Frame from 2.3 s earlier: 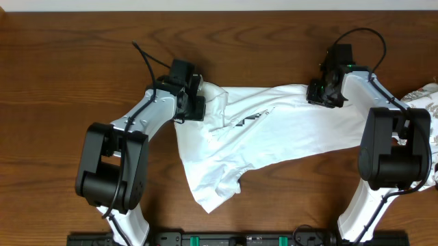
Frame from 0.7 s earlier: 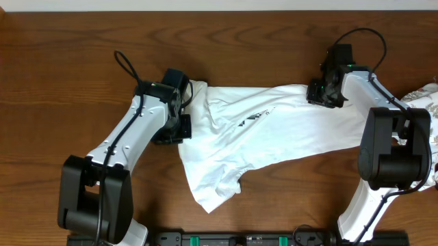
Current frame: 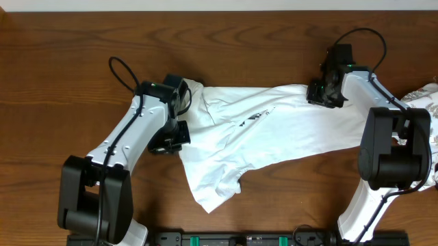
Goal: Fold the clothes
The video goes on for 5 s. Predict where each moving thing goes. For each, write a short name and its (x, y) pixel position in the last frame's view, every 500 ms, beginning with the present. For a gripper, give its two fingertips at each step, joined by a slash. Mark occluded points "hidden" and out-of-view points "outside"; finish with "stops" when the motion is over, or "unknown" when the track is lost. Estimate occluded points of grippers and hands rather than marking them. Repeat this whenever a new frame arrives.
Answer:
robot's left gripper: (176, 151)/(177, 150) (189, 94)/(202, 94) (195, 96)/(204, 96) (176, 101)/(177, 101) (164, 103)/(170, 102) (156, 102)/(162, 100) (193, 100)/(201, 100) (194, 105)/(202, 105) (162, 77)/(172, 76) (173, 119)/(184, 117) (155, 138)/(171, 134)
robot's right gripper: (311, 100)/(320, 102) (311, 100)/(320, 103) (311, 100)/(320, 103) (312, 101)/(321, 103) (313, 101)/(322, 104) (311, 101)/(325, 104) (307, 97)/(326, 99) (308, 93)/(328, 95) (306, 98)/(326, 101) (306, 99)/(327, 101) (333, 114)/(356, 127)

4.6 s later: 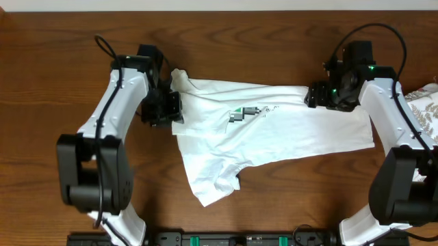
white printed T-shirt: (255, 126) (255, 126) (255, 126) (255, 126) (255, 126) (255, 126) (255, 126) (256, 126) (262, 120) (266, 116) (267, 113)
robot's left gripper: (172, 124)/(184, 121) (157, 145)/(173, 141) (184, 181)/(202, 176) (195, 197)/(215, 194) (206, 207)/(226, 203) (206, 204)/(224, 201) (207, 200)/(215, 198) (212, 192)/(213, 192) (199, 153)/(200, 153) (201, 130)/(202, 130) (190, 104)/(191, 104)
robot's right gripper: (306, 100)/(329, 104) (339, 116)/(362, 130) (344, 116)/(367, 131) stops

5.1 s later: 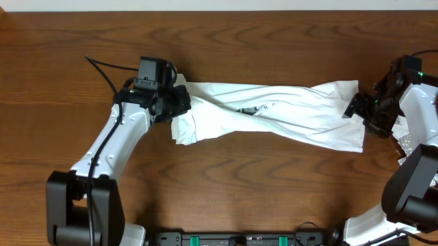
robot's left gripper: (189, 102)/(190, 102) (183, 113)/(195, 109) (182, 119)/(194, 115) (182, 119)/(194, 116) (182, 119)/(194, 116) (182, 119)/(194, 116) (180, 120)/(192, 117) (179, 120)/(192, 117) (177, 120)/(190, 117) (183, 113)/(197, 111) (210, 122)/(221, 125)
robot's right gripper: (344, 116)/(367, 130) (342, 123)/(366, 138) (336, 137)/(356, 152) (349, 145)/(355, 151) (361, 147)/(361, 147) (367, 121)/(367, 121) (360, 111)/(360, 111) (360, 103)/(361, 105) (368, 81)/(374, 90) (348, 81)/(355, 91) (331, 101)/(331, 101)

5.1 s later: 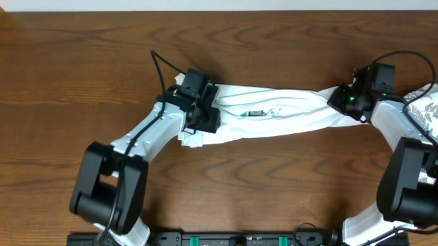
white printed T-shirt: (268, 111) (266, 109) (266, 109) (259, 108) (249, 107) (234, 105) (234, 105) (233, 106) (241, 109) (266, 111) (260, 111)
robot's left gripper: (211, 120)/(221, 122) (197, 102)/(208, 104) (188, 109)/(200, 110) (187, 112)/(190, 112) (162, 107)/(162, 107) (157, 107)/(158, 107) (156, 108)/(160, 107) (156, 108)/(160, 108) (157, 111)/(160, 110) (142, 88)/(148, 87) (132, 83)/(139, 81)
robot's right gripper: (331, 98)/(331, 98) (327, 98)/(327, 98) (322, 97)/(337, 104) (324, 86)/(339, 92) (334, 91)/(356, 103) (324, 96)/(347, 106) (321, 97)/(337, 104) (316, 104)/(325, 106) (332, 109)/(332, 109) (373, 81)/(373, 81) (321, 56)/(321, 56)

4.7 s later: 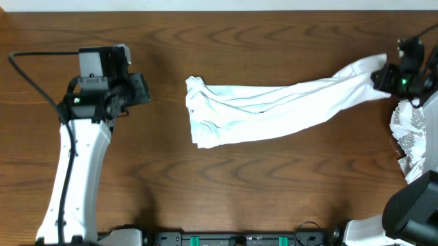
white printed T-shirt: (276, 110) (250, 112) (242, 111) (237, 114) (237, 114) (237, 114) (234, 114) (230, 113) (230, 113) (228, 115) (257, 107)
robot's left gripper: (138, 85)/(145, 83) (128, 82)/(136, 81) (125, 87)/(133, 85) (125, 90)/(133, 88) (162, 91)/(169, 91) (220, 107)/(224, 108) (209, 116)/(213, 117) (201, 116)/(206, 116) stops
robot's right gripper: (373, 72)/(373, 72) (278, 66)/(278, 66) (226, 95)/(226, 95) (198, 117)/(215, 104) (238, 93)/(265, 86) (267, 92)/(275, 92) (267, 118)/(267, 118) (278, 100)/(294, 102) (271, 97)/(286, 99) (254, 106)/(261, 107) (273, 108)/(274, 108)

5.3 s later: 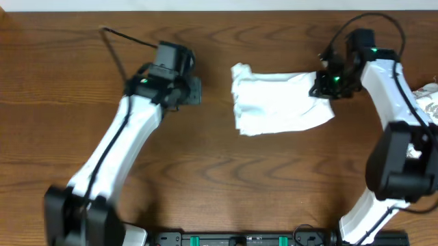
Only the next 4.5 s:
white printed T-shirt: (279, 102) (279, 102) (279, 101) (278, 102) (274, 102) (260, 98) (245, 93) (231, 92) (269, 95) (298, 95)
robot's left gripper: (190, 87)/(198, 87) (188, 81)/(196, 81) (247, 74)/(249, 73) (273, 95)/(274, 95) (281, 101)/(281, 100) (257, 100)/(257, 100) (216, 103)/(217, 103) (174, 94)/(177, 93) (178, 98)/(182, 97) (181, 103)/(185, 102)
robot's right gripper: (313, 92)/(314, 92) (289, 91)/(290, 91) (308, 93)/(309, 93) (307, 94)/(308, 94) (290, 99)/(291, 99) (286, 93)/(287, 93) (260, 82)/(261, 82) (245, 95)/(246, 95) (283, 94)/(284, 94) (325, 86)/(326, 86)

